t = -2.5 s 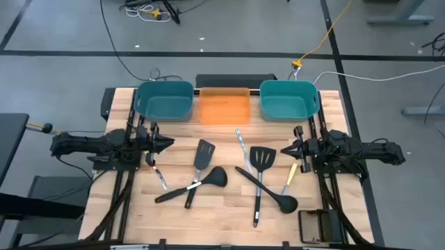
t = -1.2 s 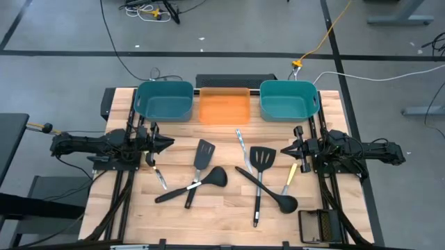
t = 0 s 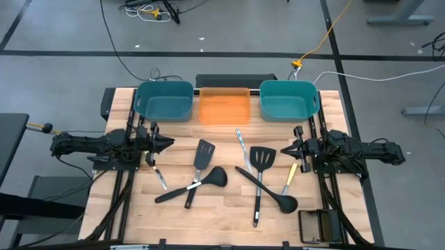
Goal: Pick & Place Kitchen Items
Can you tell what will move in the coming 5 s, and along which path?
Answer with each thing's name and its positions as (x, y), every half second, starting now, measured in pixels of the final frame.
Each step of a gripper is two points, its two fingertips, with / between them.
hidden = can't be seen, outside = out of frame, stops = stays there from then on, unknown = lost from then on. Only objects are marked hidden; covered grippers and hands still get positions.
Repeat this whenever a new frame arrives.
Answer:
robot's left gripper: (175, 140)/(175, 142) (175, 140)/(175, 142) (175, 140)/(175, 142) (175, 140)/(175, 142) (175, 140)/(175, 142) (175, 139)/(175, 140) (173, 137)/(173, 138) (172, 136)/(171, 137) (164, 128)/(163, 130) (153, 122)/(153, 122) (152, 117)/(152, 117)
robot's right gripper: (280, 152)/(280, 151) (280, 152)/(280, 151) (280, 152)/(280, 151) (280, 152)/(280, 151) (281, 152)/(280, 151) (285, 147)/(285, 146) (292, 143)/(292, 142) (298, 132)/(298, 131) (298, 128)/(298, 127) (305, 119)/(304, 119) (301, 113)/(301, 113)

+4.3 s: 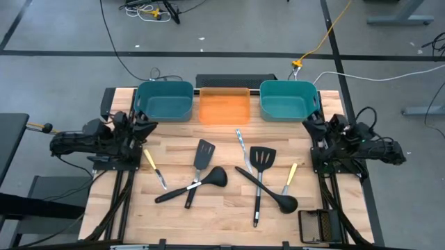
robot's left gripper: (158, 124)/(158, 125) (151, 119)/(151, 119) (154, 113)/(154, 113) (153, 105)/(153, 105) (160, 108)/(160, 108) stops
robot's right gripper: (302, 122)/(302, 122) (302, 116)/(302, 115) (303, 108)/(303, 108) (308, 101)/(308, 101) (295, 105)/(295, 105) (292, 107)/(292, 107) (287, 105)/(287, 105) (269, 118)/(269, 117) (265, 120)/(265, 120) (260, 135)/(260, 135) (257, 163)/(257, 163)

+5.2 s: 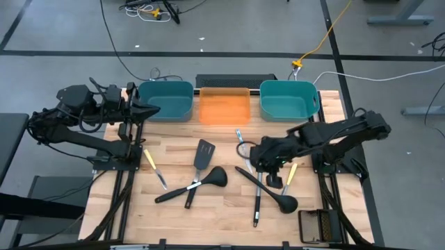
robot's right gripper: (257, 172)/(257, 171) (256, 182)/(256, 181) (260, 188)/(261, 182) (263, 190)/(266, 180) (266, 192)/(269, 183) (266, 193)/(268, 184) (265, 193)/(267, 184) (263, 194)/(266, 185) (264, 196)/(267, 187) (265, 195)/(267, 189) (266, 194)/(266, 191)

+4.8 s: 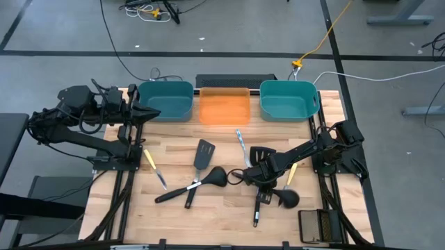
black plastic ladle: (270, 190) (268, 187) (268, 186) (269, 186) (271, 182) (270, 178) (264, 171) (255, 162) (244, 152) (241, 143) (238, 134)
robot's left gripper: (162, 113)/(162, 113) (162, 113)/(162, 113) (162, 113)/(162, 113) (162, 113)/(162, 113) (162, 113)/(162, 113) (162, 113)/(162, 113) (162, 113)/(162, 113) (162, 112)/(162, 112) (167, 113)/(167, 114) (173, 115)/(173, 115) (179, 114)/(179, 115)
robot's right gripper: (265, 194)/(266, 190) (266, 193)/(266, 192) (266, 193)/(266, 192) (266, 193)/(267, 192) (271, 189)/(271, 188) (270, 185)/(270, 184) (262, 180)/(262, 179) (249, 171)/(249, 170) (239, 159)/(239, 158) (235, 151)/(235, 150) (231, 140)/(231, 139)

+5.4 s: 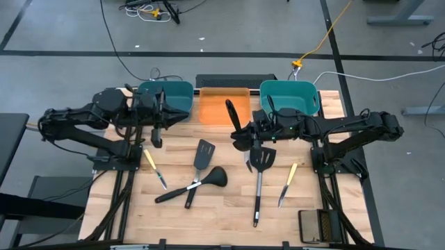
robot's left gripper: (189, 114)/(189, 114) (200, 111)/(200, 113) (205, 103)/(207, 111) (211, 101)/(214, 112) (211, 98)/(214, 111) (217, 102)/(219, 115) (230, 107)/(231, 120) (237, 109)/(238, 122) (237, 109)/(238, 121) (240, 108)/(240, 121) (241, 109)/(242, 120)

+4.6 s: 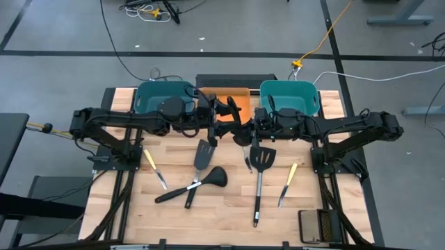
black plastic ladle: (238, 125) (238, 125) (238, 126) (238, 126) (238, 127) (238, 127) (238, 128) (237, 129) (228, 125) (219, 122) (206, 115)
robot's left gripper: (241, 110)/(242, 122) (241, 110)/(242, 120) (241, 112)/(242, 118) (241, 112)/(242, 117) (241, 112)/(242, 116) (241, 112)/(242, 116) (241, 112)/(242, 117) (241, 113)/(242, 117) (232, 108)/(233, 113) (224, 104)/(225, 108) (211, 97)/(213, 101)
robot's right gripper: (231, 130)/(231, 129) (231, 130)/(231, 129) (231, 131)/(231, 130) (231, 131)/(231, 130) (231, 131)/(231, 130) (231, 131)/(231, 130) (231, 134)/(231, 128) (242, 130)/(242, 121) (251, 127)/(250, 118) (251, 126)/(251, 121) (250, 125)/(250, 125)

